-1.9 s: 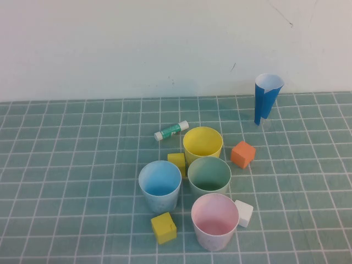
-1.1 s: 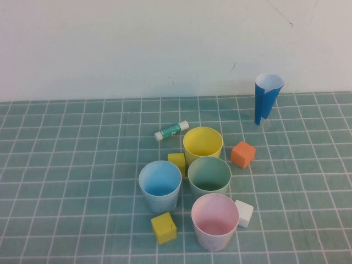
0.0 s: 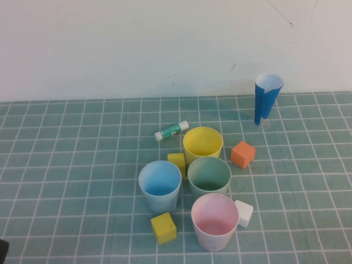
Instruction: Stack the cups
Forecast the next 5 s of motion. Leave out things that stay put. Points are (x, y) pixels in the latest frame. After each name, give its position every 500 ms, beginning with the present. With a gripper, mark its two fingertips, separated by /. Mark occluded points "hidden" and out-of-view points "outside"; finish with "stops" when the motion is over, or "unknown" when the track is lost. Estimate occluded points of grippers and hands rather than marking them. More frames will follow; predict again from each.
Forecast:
light blue cup: (160, 186) (160, 186) (160, 186) (160, 186) (160, 186) (160, 186) (156, 185) (152, 155) (187, 147) (201, 148) (203, 163)
robot's left gripper: outside (24, 242)/(24, 242) (56, 208)/(56, 208) (124, 176)/(124, 176) (135, 182)/(136, 182) (134, 162)/(156, 171) (146, 187)/(148, 188) (138, 151)/(138, 152) (174, 143)/(175, 144) (191, 144)/(192, 144) (193, 161)/(194, 161)

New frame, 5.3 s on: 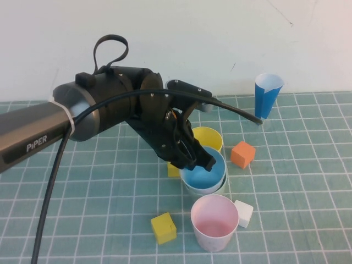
yellow cup: (203, 150) (203, 150) (203, 150) (203, 150) (203, 150) (203, 150) (203, 150) (205, 148) (211, 130) (214, 131) (212, 171)
robot's left gripper: (192, 164)/(195, 165) (197, 134)/(210, 140) (152, 125)/(152, 125) (106, 187)/(106, 188) (75, 221)/(76, 221) (71, 228)/(71, 228) (69, 229)/(69, 229) (69, 229)/(69, 229) (66, 233)/(66, 233) (65, 234)/(65, 234) (66, 237)/(66, 237)
robot's right gripper: outside outside outside outside (345, 148)/(348, 145) (253, 96)/(258, 92) (216, 130)/(230, 122) (210, 137)/(223, 130) (214, 133)/(215, 132) (238, 60)/(239, 59) (217, 165)/(218, 164)

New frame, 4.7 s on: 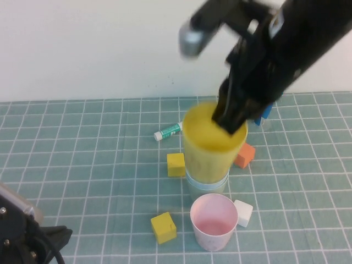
light blue cup: (207, 175) (207, 175) (207, 175) (207, 175) (207, 175) (215, 167) (242, 135) (229, 182) (222, 187) (218, 196) (216, 202)
green cup: (207, 181) (207, 181) (207, 181) (207, 181) (207, 181) (213, 172) (240, 142) (226, 189) (220, 194) (217, 202) (215, 207)
yellow cup: (214, 143) (210, 190) (215, 209) (213, 216) stops
robot's left gripper: (66, 235)/(66, 235) (66, 237)/(66, 237) (64, 236)/(65, 236) (64, 236)/(64, 236) (63, 235)/(63, 235) (65, 243)/(65, 243) (65, 237)/(65, 237) (67, 234)/(67, 234) (66, 235)/(66, 235) (59, 240)/(59, 240) (2, 261)/(2, 261)
robot's right gripper: (220, 117)/(221, 116) (218, 172)/(219, 171) (220, 180)/(230, 171) (233, 151)/(254, 140) (213, 162)/(231, 151) (221, 161)/(223, 160) (262, 116)/(264, 114) (228, 170)/(229, 168) (225, 174)/(227, 171) (229, 174)/(236, 165) (278, 196)/(278, 196)

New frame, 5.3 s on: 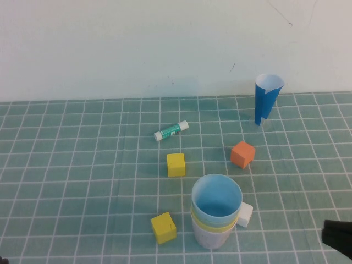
robot's right gripper: (316, 232)/(316, 232) (339, 249)/(339, 249) (349, 200)/(349, 200) outside outside outside outside outside stops

